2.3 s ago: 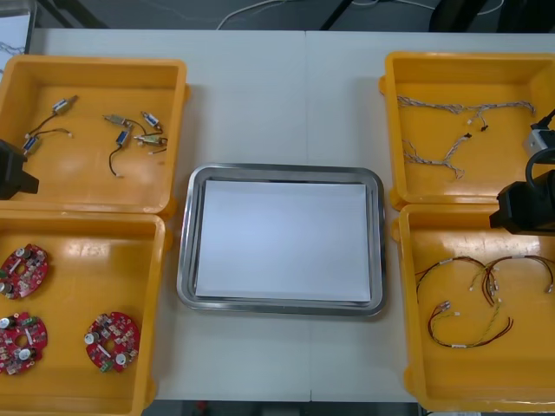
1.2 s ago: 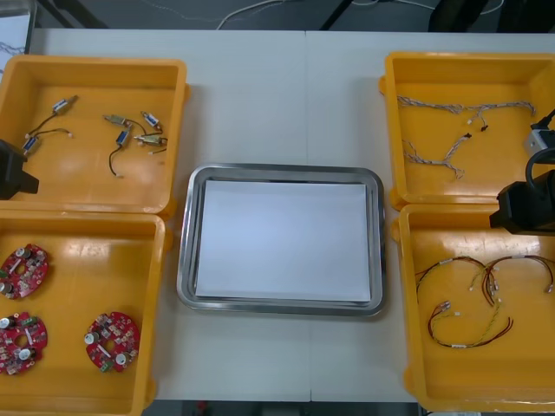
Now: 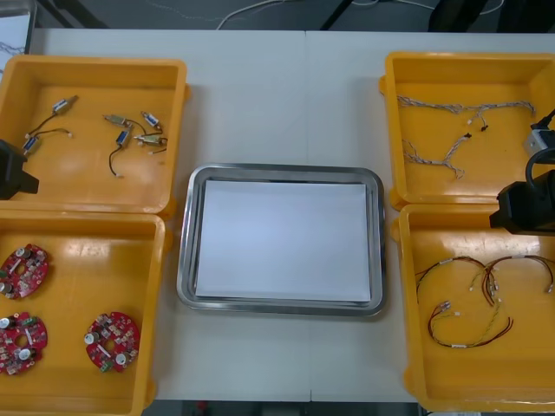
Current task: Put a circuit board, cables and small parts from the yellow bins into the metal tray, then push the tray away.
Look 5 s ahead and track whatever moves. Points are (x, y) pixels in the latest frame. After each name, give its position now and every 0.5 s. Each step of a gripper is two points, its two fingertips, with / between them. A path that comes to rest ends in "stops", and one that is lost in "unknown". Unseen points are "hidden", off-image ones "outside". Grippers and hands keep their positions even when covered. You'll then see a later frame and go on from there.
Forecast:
robot's left gripper: (35, 188)/outside (35, 188)/outside (42, 194)/(7, 194) (44, 207)/(10, 207) (14, 233)/outside (2, 261)/outside outside outside outside outside (28, 333)/(19, 306)
robot's right gripper: (493, 224)/(525, 226) (493, 224)/(525, 226) (487, 231)/(520, 233) (487, 265)/(520, 270) (480, 291)/(513, 304) (475, 301)/(505, 316) (484, 315)/(513, 338) (486, 311)/(511, 335) (483, 318)/(506, 342) (491, 326)/(495, 330) (494, 322)/(495, 323)

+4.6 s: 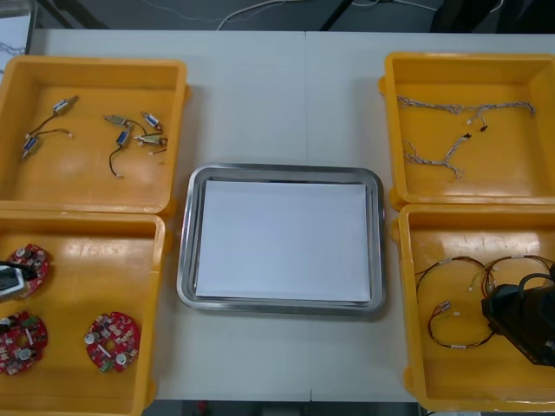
red round circuit board: (18, 343) (18, 343) (18, 343) (18, 343) (19, 346) (19, 350) (21, 348) (8, 325) (4, 301) (7, 286) (42, 267)
red, black and yellow cable: (466, 328) (471, 322) (476, 315) (481, 308) (484, 306) stops
robot's left gripper: (7, 329)/outside (27, 334)/(19, 307) (33, 339)/(25, 312) (34, 338)/(27, 315) (36, 336)/(29, 316) (35, 330)/(33, 325) (36, 329)/(35, 325) (25, 307)/(23, 303) (12, 270)/(11, 266) (17, 258)/(14, 255) (46, 240)/(41, 238)
robot's right gripper: (493, 328)/(493, 328) (496, 320)/(496, 320) (510, 315)/(510, 315) (535, 304)/(535, 304) (548, 303)/outside (536, 298)/outside (539, 299)/outside (509, 301)/(540, 309) (497, 305)/(526, 323) (491, 305)/(518, 327) (492, 308)/(516, 331)

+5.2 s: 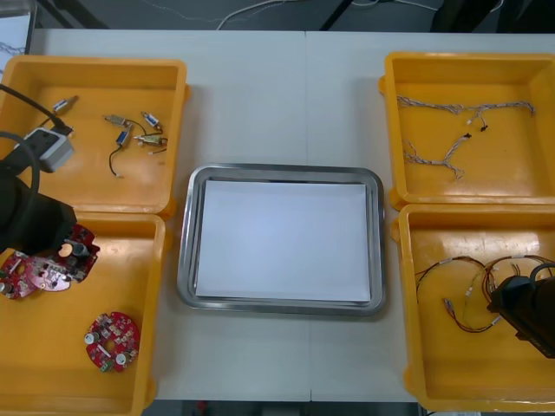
red round circuit board: (62, 256) (107, 230) (150, 229) (186, 229) (212, 237) (221, 249) (225, 256) (230, 260) (225, 259) stops
red, black and yellow cable: (487, 305) (487, 305) (487, 305) (486, 305) (491, 297) (502, 286) (507, 272) (508, 258) (498, 249) (485, 242) (466, 235)
robot's left gripper: (64, 230)/(59, 229) (102, 206)/(97, 205) (137, 206)/(133, 205) (181, 203)/(177, 203) (203, 215)/(199, 215) (217, 225)/(213, 224) (208, 239)/(204, 239) (223, 238)/(219, 238) (215, 238)/(211, 238) (220, 241)/(206, 240) (233, 238)/(205, 235)
robot's right gripper: (491, 311)/(515, 334) (479, 314)/(502, 338) (480, 320)/(496, 337) (487, 327)/(488, 328) (494, 317)/(495, 317) (508, 305)/(509, 305) (524, 285)/(525, 285) (526, 265)/(527, 265) (517, 257)/(517, 257) (511, 238)/(512, 238) (487, 233)/(488, 232)

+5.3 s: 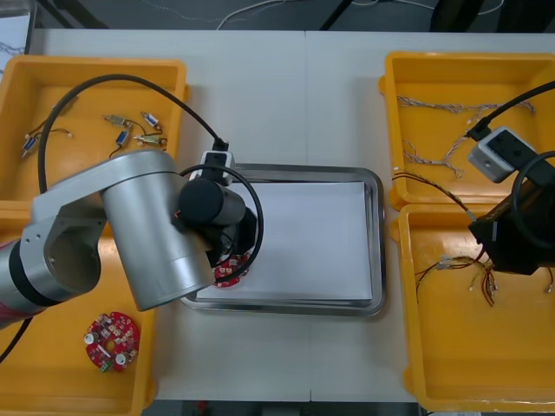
red, black and yellow cable: (454, 231) (408, 239) (362, 247) (322, 259) (306, 269) stops
robot's left gripper: (242, 230)/(212, 227) (178, 192)/(145, 187) (125, 161)/(90, 161) (102, 155)/(70, 152) (96, 160)/(64, 158) (96, 140)/(65, 140) (75, 112)/(44, 116) (71, 111)/(39, 116) (72, 125)/(46, 109) (70, 146)/(53, 126) (57, 140)/(44, 118)
robot's right gripper: (472, 231)/(472, 230) (422, 235)/(422, 234) (370, 236)/(371, 236) (336, 248)/(336, 247) (320, 274)/(320, 271) (329, 286)/(326, 257) (350, 259)/(349, 228) (395, 199)/(415, 175) (448, 165)/(479, 154) (485, 157)/(518, 153) (479, 143)/(510, 142)

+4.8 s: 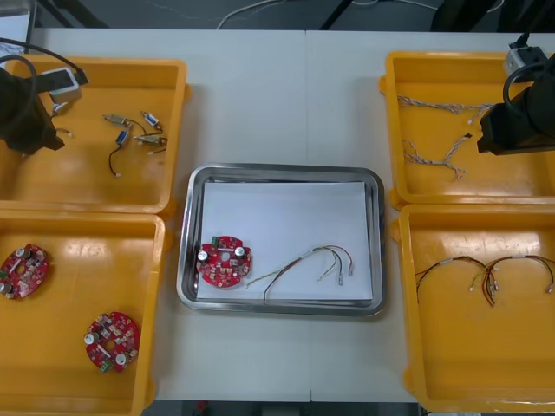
white twisted cable: (438, 157) (438, 157) (438, 157) (438, 157) (439, 157) (451, 161) (466, 167) stops
small blue solenoid with wire: (39, 141) (39, 141) (39, 141) (39, 141) (39, 141) (39, 141) (41, 144) (47, 151) (58, 156) (77, 155) (88, 153)
robot's left gripper: (61, 145)/(49, 122) (53, 133)/(39, 111) (57, 144)/(42, 123) (60, 146)/(45, 126) (65, 145)/(51, 127) (63, 145)/(49, 128) (57, 138)/(51, 131) (55, 136)/(55, 136) (71, 149)/(70, 149) (90, 134)/(90, 134) (95, 143)/(87, 136)
robot's right gripper: (481, 149)/(513, 146) (471, 145)/(501, 145) (457, 165)/(484, 164) (455, 174)/(481, 173) (468, 174)/(468, 174) (485, 172)/(486, 172) (493, 177)/(514, 176) (502, 180)/(532, 178) (475, 159)/(505, 166) (462, 158)/(483, 177) (465, 159)/(481, 180)

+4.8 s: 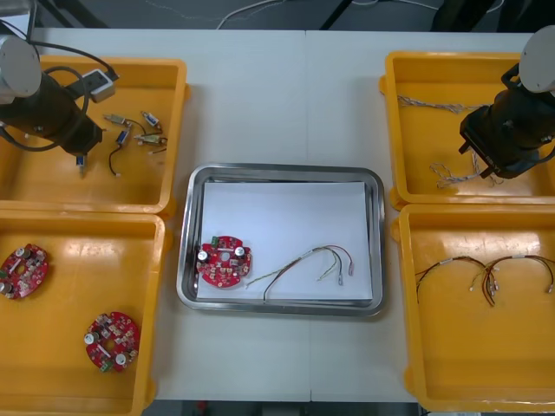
white twisted cable: (467, 167) (467, 167) (467, 167) (460, 164) (458, 154) (457, 143) (457, 132) (457, 134) (460, 136) stops
small blue solenoid with wire: (88, 153) (90, 154) (90, 153) (90, 153) (90, 153) (90, 153) (90, 153) (90, 154) (89, 154) (87, 142) (87, 124)
robot's left gripper: (92, 138)/(92, 138) (99, 148)/(83, 133) (80, 159)/(60, 145) (83, 151)/(58, 150) (85, 149)/(58, 146) (91, 165)/(65, 162) (98, 165)/(72, 161) (93, 163)/(85, 161) (93, 164)/(84, 162) (85, 159)/(76, 159) (94, 128)/(84, 129)
robot's right gripper: (463, 154)/(481, 175) (458, 165)/(473, 186) (454, 165)/(467, 185) (458, 174)/(458, 175) (459, 160)/(459, 160) (471, 149)/(471, 150) (467, 134)/(468, 133) (466, 134)/(467, 134) (469, 139)/(470, 139) stops

